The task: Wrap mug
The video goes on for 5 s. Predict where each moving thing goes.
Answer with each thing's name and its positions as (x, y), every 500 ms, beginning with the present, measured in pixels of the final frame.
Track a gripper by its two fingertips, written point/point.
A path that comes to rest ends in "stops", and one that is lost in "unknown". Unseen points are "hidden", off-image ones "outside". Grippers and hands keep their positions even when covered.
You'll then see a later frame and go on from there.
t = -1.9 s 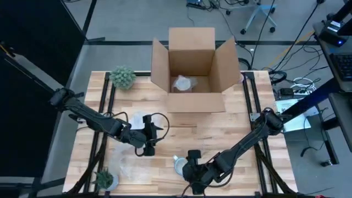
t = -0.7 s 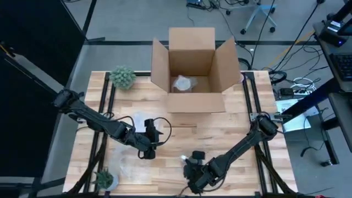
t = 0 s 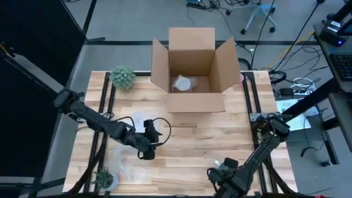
white mug: (223, 170) (231, 174) (237, 176) stops
clear bubble wrap sheet: (134, 147) (134, 147) (134, 147) (134, 147) (134, 147) (134, 147) (134, 147) (135, 147) (152, 147) (158, 147) (158, 147)
left gripper: (163, 135)/(163, 144) (163, 135)/(163, 144) (163, 135)/(163, 144) (163, 135)/(163, 144) (163, 135)/(163, 144) (150, 132)/(151, 141) (145, 130)/(146, 140) (144, 133)/(145, 138) (150, 137)/(151, 141) (161, 146)/(162, 154) (161, 150)/(161, 154)
right gripper: (226, 175)/(228, 177) (233, 178)/(236, 180) (239, 181)/(242, 183) (236, 177)/(241, 185) (231, 169)/(230, 178) (203, 152)/(199, 161) (163, 153)/(161, 161) (150, 147)/(149, 156) (167, 149)/(166, 153) (168, 150)/(168, 155) (162, 156)/(162, 159)

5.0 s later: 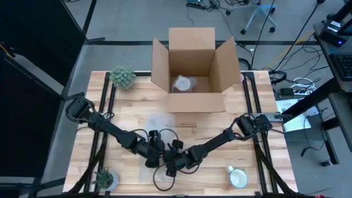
clear bubble wrap sheet: (158, 147) (161, 147) (166, 148) (169, 148) (171, 148) (173, 148) (175, 148) stops
left gripper: (161, 150)/(161, 154) (150, 139)/(150, 141) (142, 133)/(144, 135) (149, 133)/(152, 139) (154, 133)/(157, 141) (154, 126)/(156, 132) (151, 115)/(154, 120) (152, 121)/(155, 130) (159, 130)/(159, 140) (160, 126)/(160, 130) (156, 127)/(156, 129)
right gripper: (162, 156)/(162, 159) (174, 161)/(175, 163) (190, 166)/(191, 168) (195, 166)/(196, 168) (198, 166)/(199, 170) (197, 167)/(199, 173) (201, 172)/(202, 175) (202, 171)/(204, 176) (190, 169)/(192, 177) (181, 169)/(182, 173) (184, 171)/(184, 174)

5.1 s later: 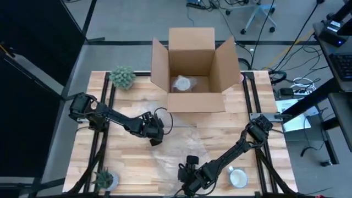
clear bubble wrap sheet: (176, 148) (178, 145) (179, 143) (179, 143) (179, 143) (182, 143) stops
left gripper: (155, 127)/(155, 130) (155, 130)/(156, 135) (157, 135)/(159, 142) (156, 138)/(157, 143) (151, 136)/(152, 138) (145, 135)/(148, 139) (147, 134)/(151, 142) (149, 136)/(152, 145) stops
right gripper: (185, 172)/(185, 174) (196, 165)/(197, 167) (205, 159)/(206, 162) (203, 162)/(204, 165) (202, 165)/(203, 168) (205, 159)/(206, 163) (213, 154)/(213, 163) (231, 158)/(228, 169) (240, 170)/(239, 180) (239, 177)/(244, 185) (240, 179)/(243, 182)

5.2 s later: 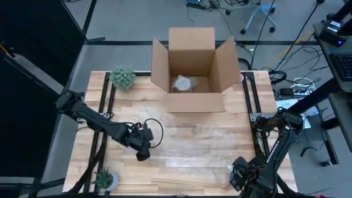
white mug: (237, 177) (239, 177) (240, 177) (204, 162) (181, 145) (178, 140) stops
clear bubble wrap sheet: (183, 143) (183, 143) (183, 143) (183, 143) (183, 143) (183, 143) (183, 143) (183, 143) (183, 143) (182, 143) (176, 141)
left gripper: (150, 137)/(153, 146) (151, 137)/(153, 146) (151, 137)/(153, 146) (154, 138)/(157, 148) (157, 140)/(159, 150) stops
right gripper: (240, 179)/(243, 182) (242, 179)/(244, 182) (244, 179)/(246, 182) (208, 163)/(210, 165) (186, 145)/(188, 146) (182, 139)/(186, 141) (183, 137)/(189, 142) (196, 140)/(199, 149) (220, 160)/(219, 168) (220, 165)/(221, 167) (205, 154)/(206, 156)

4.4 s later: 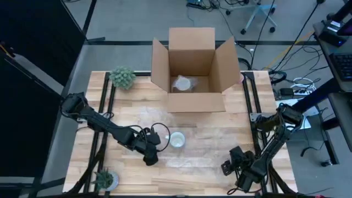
clear bubble wrap sheet: (183, 143) (177, 141) (171, 140) (166, 138) (161, 138) stops
left gripper: (158, 141)/(160, 150) (158, 141)/(160, 150) (158, 141)/(160, 150) (159, 139)/(161, 148) (164, 134)/(166, 141) (174, 135)/(174, 138) (174, 136)/(174, 138) (174, 136)/(175, 138) (172, 134)/(172, 139) stops
right gripper: (223, 167)/(224, 169) (208, 156)/(209, 159) (194, 145)/(194, 148) (180, 137)/(180, 139) (174, 137)/(174, 139) (175, 135)/(175, 139) (174, 132)/(174, 141) (173, 134)/(174, 142) (171, 135)/(172, 141) (174, 137)/(175, 143) (179, 139)/(180, 146)

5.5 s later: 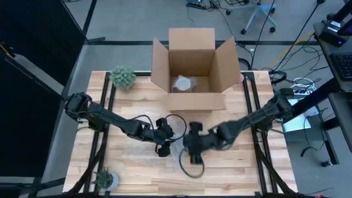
left gripper: (174, 134)/(175, 141) (174, 134)/(175, 141) (173, 135)/(174, 143) (173, 139)/(173, 146) (175, 141)/(175, 146) (176, 144)/(177, 146) stops
right gripper: (184, 140)/(185, 148) (174, 148)/(175, 155) (170, 148)/(171, 152) (172, 148)/(173, 151) (177, 147)/(178, 151) (181, 145)/(182, 149) (180, 138)/(183, 143) (179, 134)/(184, 139) (179, 139)/(185, 143) (180, 138)/(186, 143) (182, 138)/(186, 144)

